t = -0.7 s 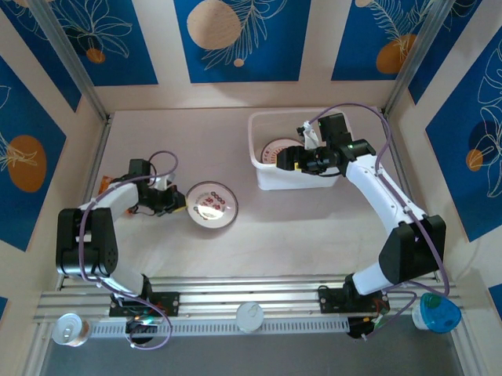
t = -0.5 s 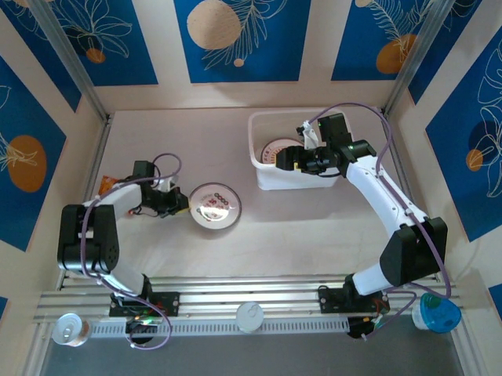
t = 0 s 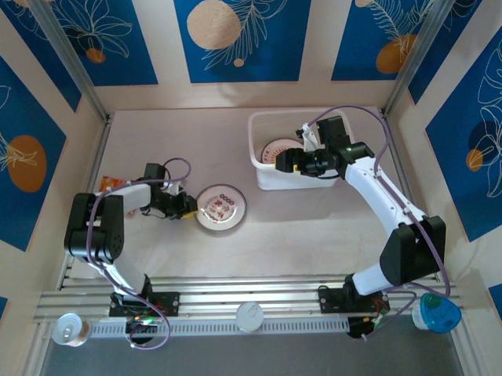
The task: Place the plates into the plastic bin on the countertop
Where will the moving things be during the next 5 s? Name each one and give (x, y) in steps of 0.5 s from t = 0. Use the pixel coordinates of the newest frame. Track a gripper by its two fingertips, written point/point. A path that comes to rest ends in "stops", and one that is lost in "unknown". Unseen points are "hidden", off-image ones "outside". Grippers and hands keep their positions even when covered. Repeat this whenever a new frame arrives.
white plate with red characters: (220, 207) (222, 207) (225, 207) (223, 204) (228, 206) (232, 207) (233, 206) (254, 167) (283, 120) (285, 138) (284, 154)
robot's left gripper: (196, 212)/(199, 211) (197, 213)/(202, 211) (203, 210)/(203, 210) (199, 205)/(199, 205) (204, 209)/(204, 209) (209, 208)/(209, 208) (209, 208)/(209, 208) (199, 184)/(211, 183) (199, 177)/(211, 174) stops
robot's right gripper: (276, 165)/(291, 168) (276, 165)/(291, 168) (277, 166)/(292, 168) (277, 183)/(292, 187) (264, 194)/(277, 197) (257, 199)/(267, 202) (257, 205)/(258, 205) (267, 182)/(267, 182) (312, 122)/(313, 122) (306, 141)/(307, 141) (304, 155)/(305, 155)

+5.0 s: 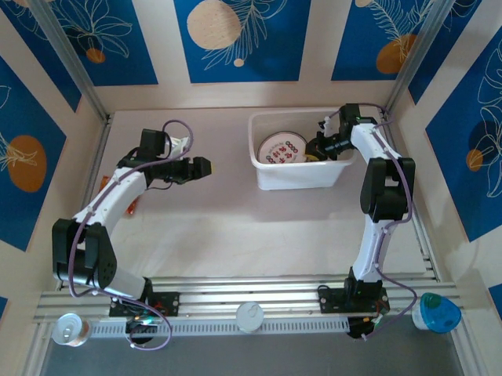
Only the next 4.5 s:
white plate with red characters: (284, 154) (285, 156) (287, 158) (288, 160) (285, 159) (251, 158) stops
white plastic bin: (301, 148) (301, 148) (301, 148) (301, 148) (296, 147) (263, 146) stops
robot's left gripper: (200, 175)/(212, 171) (201, 177)/(213, 173) (201, 176)/(212, 172) (201, 173)/(212, 169) (200, 174)/(211, 171) (197, 176)/(209, 173) (184, 168)/(200, 165) (155, 187)/(182, 185) (151, 183)/(179, 185) (152, 181)/(179, 184)
robot's right gripper: (304, 155)/(305, 155) (303, 150)/(315, 157) (312, 135)/(332, 142) (336, 129)/(359, 137) (321, 136)/(341, 141) (288, 137)/(308, 138) (303, 130)/(329, 130) (333, 193)/(361, 199) (321, 181)/(347, 183) (318, 174)/(343, 174)

